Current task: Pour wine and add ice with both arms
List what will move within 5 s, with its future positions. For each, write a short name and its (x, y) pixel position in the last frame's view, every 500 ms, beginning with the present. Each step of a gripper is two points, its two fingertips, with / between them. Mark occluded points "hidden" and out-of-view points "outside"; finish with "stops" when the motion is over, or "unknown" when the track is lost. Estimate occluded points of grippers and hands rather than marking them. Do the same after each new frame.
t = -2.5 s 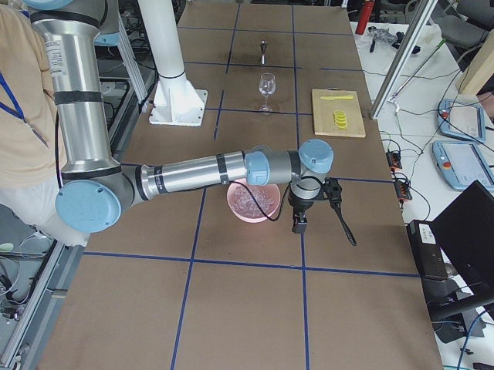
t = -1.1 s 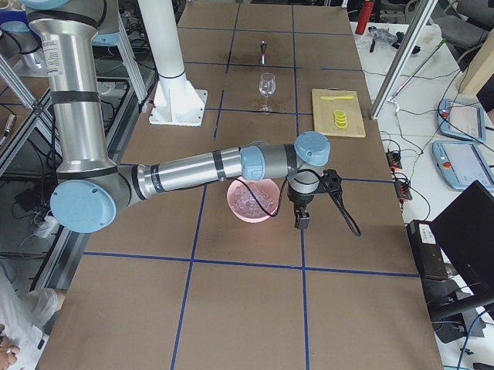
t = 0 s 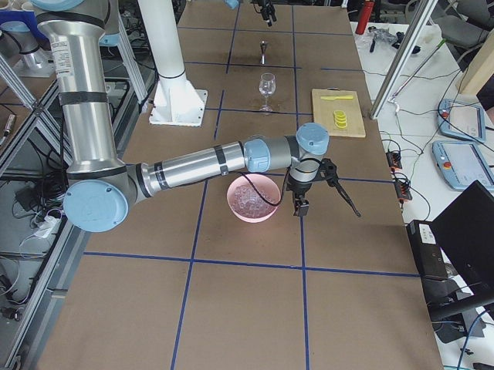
robot's left gripper: (276, 22)/(272, 27) (263, 35)/(259, 39) (254, 43)/(251, 47) (254, 46)/(252, 52) (258, 46)/(257, 52) (261, 50)/(260, 57) (262, 50)/(261, 57) (264, 51)/(263, 59) (266, 51)/(265, 58) (267, 55)/(267, 57) (270, 50)/(270, 52)

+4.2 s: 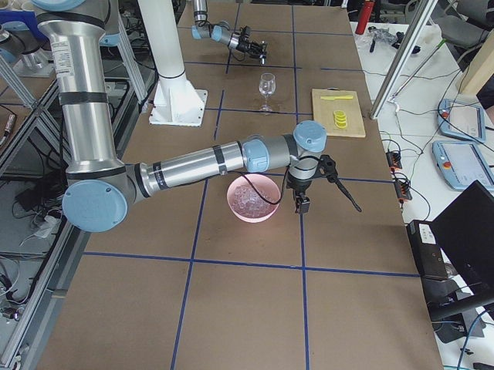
steel jigger: (263, 52) (265, 51) (268, 50) (270, 49) (270, 48) (270, 44) (270, 42) (268, 46) (268, 53) (267, 59) (266, 62)
robot's left gripper: (267, 53)/(266, 58) (268, 54)/(267, 56) (272, 49)/(272, 51) (273, 51)/(273, 53) (274, 50)/(273, 52) (274, 44)/(273, 46) (274, 43)/(273, 46) (272, 49)/(270, 52) (272, 57)/(270, 60) (272, 62)/(270, 66) (272, 65)/(270, 69)

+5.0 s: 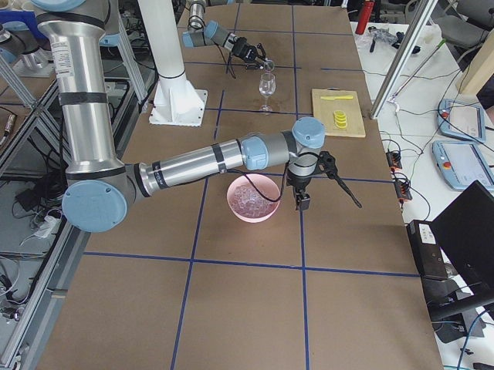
steel jigger: (266, 62) (266, 63) (266, 64) (267, 63) (267, 62) (268, 60) (269, 57) (270, 50) (271, 43) (272, 37) (271, 36)
robot's left gripper: (272, 65)/(270, 69) (271, 66)/(269, 69) (273, 65)/(271, 69) (275, 64)/(272, 68) (274, 64)/(272, 67) (273, 62)/(271, 65) (275, 58)/(273, 62) (274, 53)/(272, 56) (276, 43)/(274, 45) stops

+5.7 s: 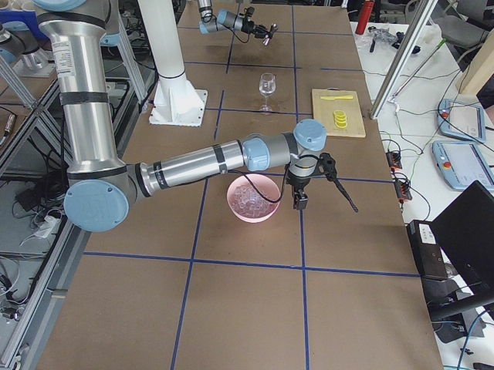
steel jigger: (270, 34) (270, 35) (270, 35) (270, 36) (269, 39) (268, 42) (267, 44) stops
robot's left gripper: (273, 36)/(272, 38) (273, 35)/(272, 37) (273, 35)/(272, 37) (272, 37)/(271, 39) (271, 40)/(270, 42) (270, 44)/(270, 45) (270, 46)/(269, 47) (269, 46)/(268, 48) (268, 45)/(266, 50) (262, 45)/(258, 51) (256, 36)/(250, 43)
robot's right gripper: (289, 184)/(296, 207) (289, 184)/(296, 206) (289, 184)/(296, 206) (289, 184)/(296, 206) (289, 184)/(296, 206) (289, 184)/(296, 206) (289, 184)/(295, 206) (289, 184)/(296, 206) (289, 184)/(296, 206) (289, 183)/(296, 205) (285, 170)/(290, 192)

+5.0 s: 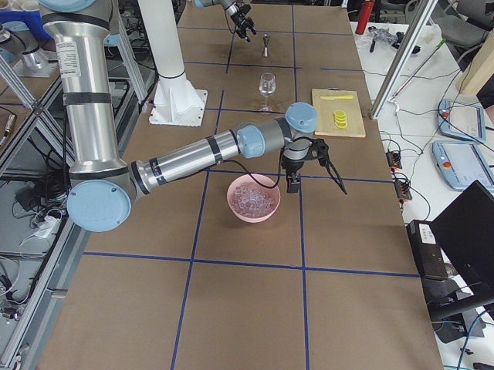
clear ice cube: (254, 203) (254, 203) (254, 203) (254, 203) (258, 185) (263, 161) (268, 136) (262, 104) (259, 87) (260, 80) (261, 75)
robot's left gripper: (255, 35)/(250, 42) (259, 21)/(252, 28) (268, 11)/(261, 17) outside/(269, 0) outside outside outside outside outside outside outside
robot's right gripper: (284, 169)/(289, 191) (268, 163)/(271, 185) (259, 174)/(260, 195) (255, 184)/(256, 203) (254, 191)/(254, 200) (258, 173)/(259, 178) (274, 130)/(273, 136) (265, 94)/(265, 99) (256, 72)/(255, 77) (262, 67)/(261, 72) (266, 69)/(265, 74)

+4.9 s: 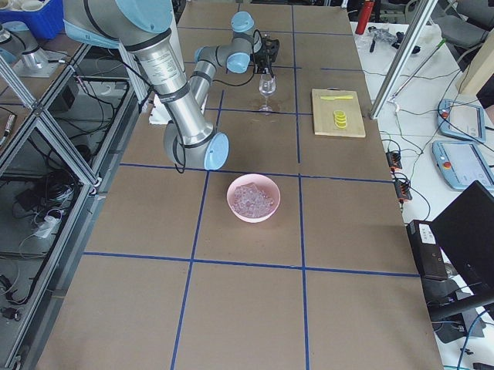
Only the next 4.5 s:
clear ice cube: (261, 74) (262, 80) (264, 83) (266, 87) stops
robot's right gripper: (266, 69)/(265, 73) (269, 67)/(265, 79) (279, 78)/(275, 96) (297, 123)/(299, 141) (304, 182)/(312, 203) (295, 210)/(305, 233) (291, 215)/(300, 239) (285, 214)/(292, 238) (288, 209)/(293, 234) (289, 205)/(294, 229)

